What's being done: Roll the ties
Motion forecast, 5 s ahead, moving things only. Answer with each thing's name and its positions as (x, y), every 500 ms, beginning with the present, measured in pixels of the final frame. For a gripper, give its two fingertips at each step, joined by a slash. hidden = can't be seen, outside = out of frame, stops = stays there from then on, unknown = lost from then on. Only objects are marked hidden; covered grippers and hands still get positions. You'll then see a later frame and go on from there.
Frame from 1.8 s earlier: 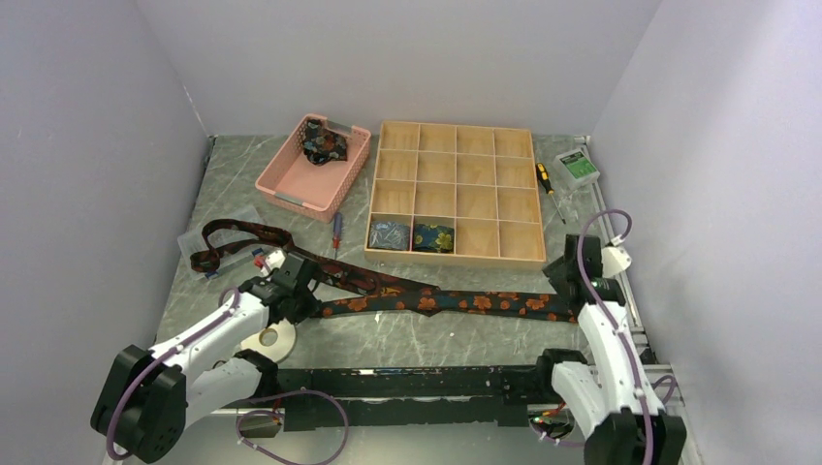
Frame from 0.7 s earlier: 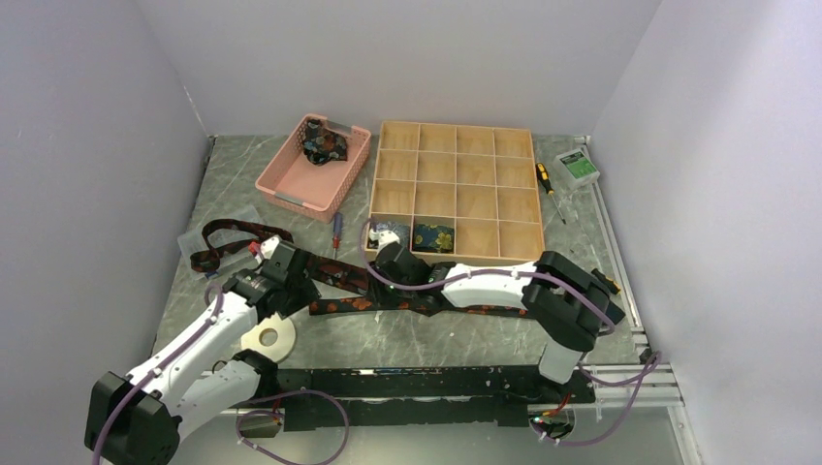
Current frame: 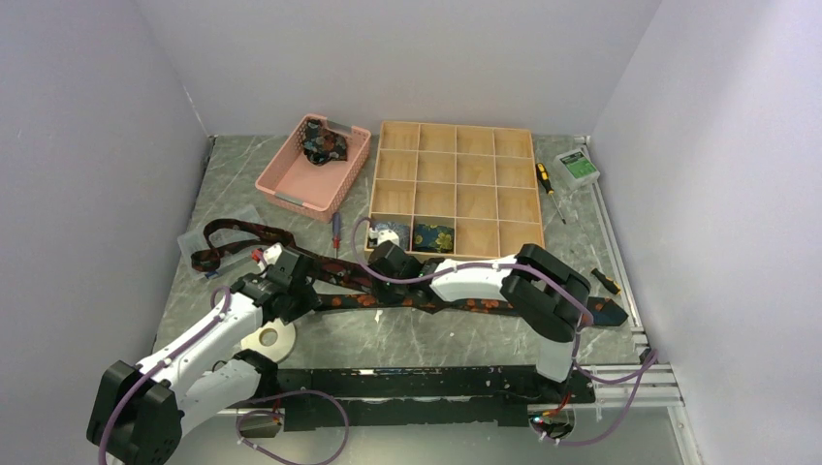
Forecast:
robot's left gripper: (300, 313)/(315, 303) (303, 305)/(318, 296) (304, 305)/(318, 297) (305, 305)/(319, 297) (308, 300)/(326, 291) (313, 300)/(326, 294) (311, 296)/(326, 287) (313, 304)/(325, 298) (307, 303)/(324, 294) (307, 300)/(322, 293) (306, 291)/(335, 279)
robot's right gripper: (374, 294)/(377, 293) (376, 295)/(386, 291) (366, 306)/(371, 304) (375, 300)/(381, 297) (374, 298)/(383, 294) (374, 299)/(384, 295) (372, 295)/(382, 290) (357, 293)/(361, 291) stops

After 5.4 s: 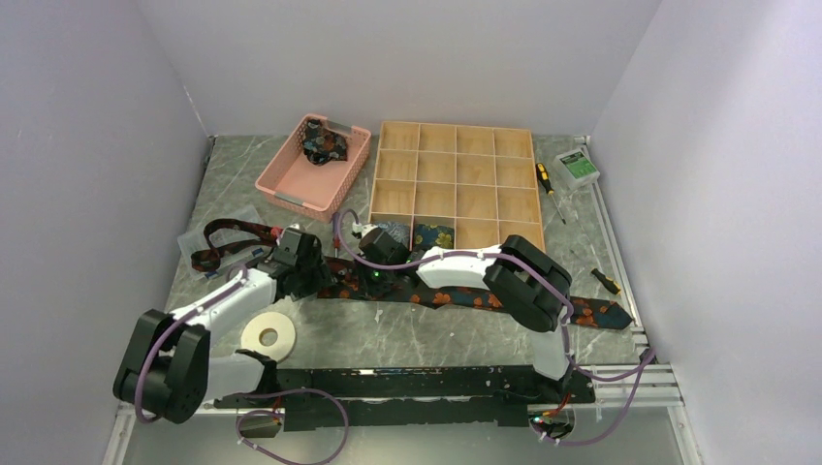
dark tie with orange flowers: (478, 299) (478, 299) (478, 299) (473, 299) (471, 299) (470, 300) (468, 300) (467, 301) stops
robot's left gripper: (311, 290)/(331, 282) (310, 296)/(326, 288) (322, 290)/(323, 290) (315, 285)/(315, 285) (312, 293)/(312, 293) (319, 295)/(319, 295) (341, 283)/(341, 283) (341, 282)/(341, 282) (356, 298)/(356, 298) (357, 299)/(370, 298) (359, 294)/(370, 293)
robot's right gripper: (359, 294)/(362, 293) (359, 294)/(361, 293) (359, 294)/(361, 293) (365, 293)/(367, 292) (354, 293)/(355, 293) (347, 299)/(348, 299) (340, 304)/(341, 303) (357, 290)/(362, 289) (395, 280)/(403, 279) (402, 285)/(411, 283) (385, 294)/(398, 292)

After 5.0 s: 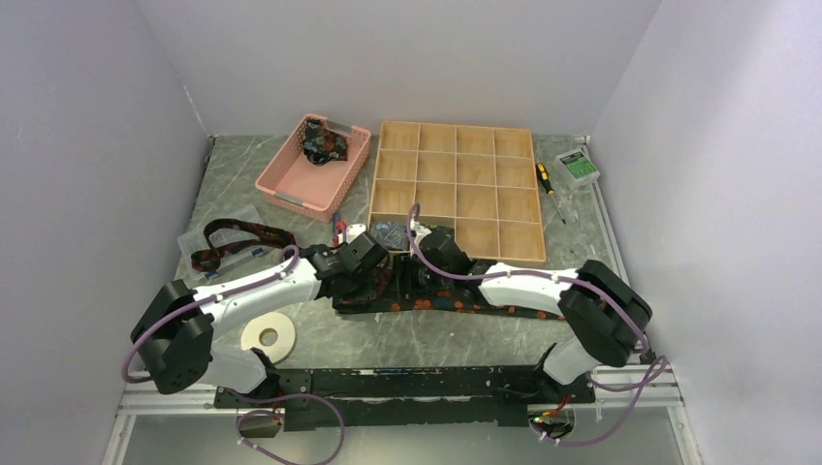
robot's left gripper: (359, 294)/(369, 293) (340, 287)/(356, 283) (315, 292)/(330, 287) (338, 296)/(347, 294) (333, 297)/(351, 293) (330, 298)/(348, 292) (329, 300)/(341, 295) (346, 332)/(346, 332) (345, 328)/(345, 328) (340, 315)/(340, 315) (330, 311)/(334, 310)
robot's right gripper: (382, 296)/(395, 294) (367, 296)/(380, 297) (360, 296)/(367, 296) (375, 298)/(378, 297) (378, 299)/(381, 298) (368, 304)/(372, 303) stops

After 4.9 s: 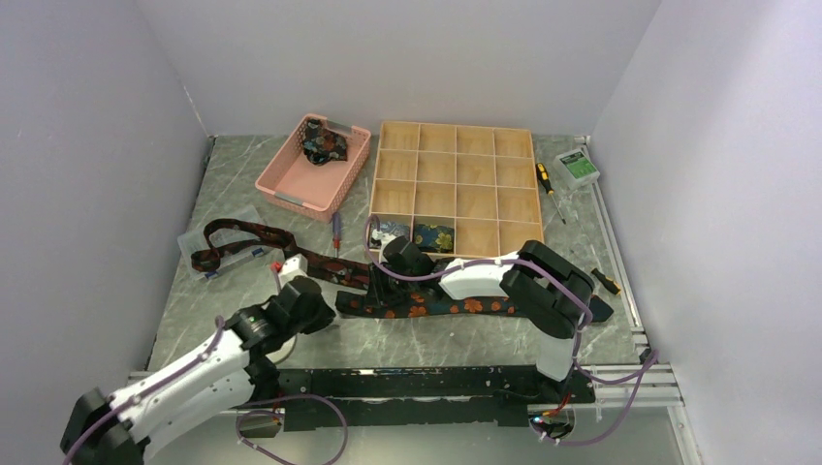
robot's left gripper: (331, 313)/(333, 312) (321, 302)/(341, 292) (336, 294)/(350, 286) (333, 306)/(347, 298) (343, 302)/(345, 301) (339, 303)/(339, 303) stops
robot's right gripper: (366, 304)/(371, 302) (367, 303)/(371, 302) (368, 303)/(371, 302) (368, 303)/(371, 302) (368, 303)/(371, 302) (375, 299)/(383, 295) (411, 309)/(424, 303) (420, 309)/(422, 308) (424, 303)/(424, 303) (416, 304)/(426, 299) (419, 308)/(422, 306)

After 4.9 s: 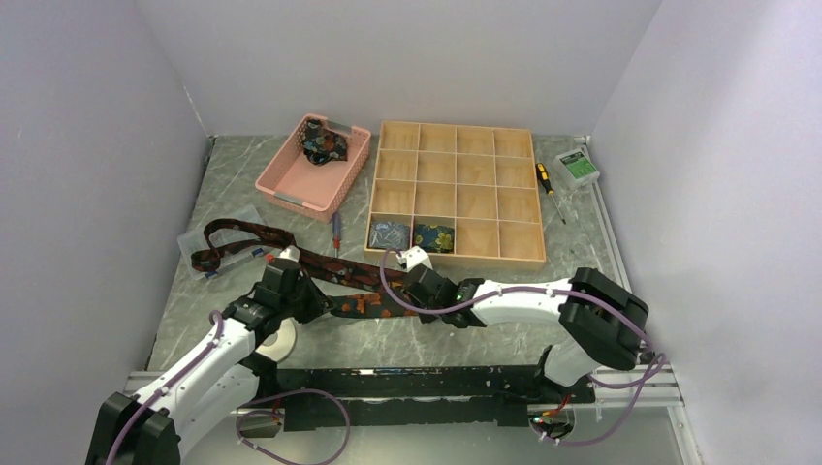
robot's left gripper: (334, 305)/(334, 305) (334, 305)/(334, 305) (335, 303)/(335, 303) (330, 302)/(330, 302) (327, 302)/(327, 302) (326, 305)/(326, 305) (328, 307)/(328, 307) (328, 307)/(328, 307) (328, 307)/(328, 307) (331, 297)/(331, 297) (352, 294)/(352, 294)
robot's right gripper: (418, 309)/(422, 306) (422, 303)/(423, 302) (426, 291)/(426, 290) (425, 296)/(425, 296) (412, 291)/(419, 288) (365, 300)/(367, 299) (368, 303)/(370, 303) (367, 297)/(371, 296) (355, 304)/(358, 303) (354, 306)/(357, 305) (347, 304)/(349, 304)

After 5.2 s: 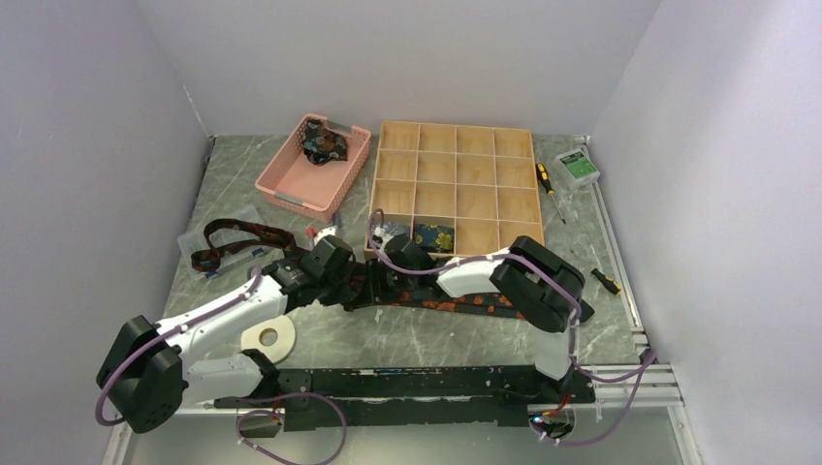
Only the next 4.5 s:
robot's left gripper: (352, 295)/(352, 295) (358, 289)/(358, 289) (377, 292)/(377, 292) (374, 290)/(394, 290) (362, 290)/(387, 290) (326, 292)/(348, 281) (335, 289)/(355, 279) (338, 294)/(356, 284) (340, 294)/(357, 283) (354, 295)/(365, 287)
robot's right gripper: (357, 303)/(364, 302) (382, 287)/(391, 287) (422, 290)/(433, 290) (423, 291)/(435, 290) (409, 296)/(425, 294) (375, 286)/(390, 285) (374, 292)/(381, 293) (372, 294)/(374, 295) (375, 296)/(377, 297) (378, 297)/(380, 297)

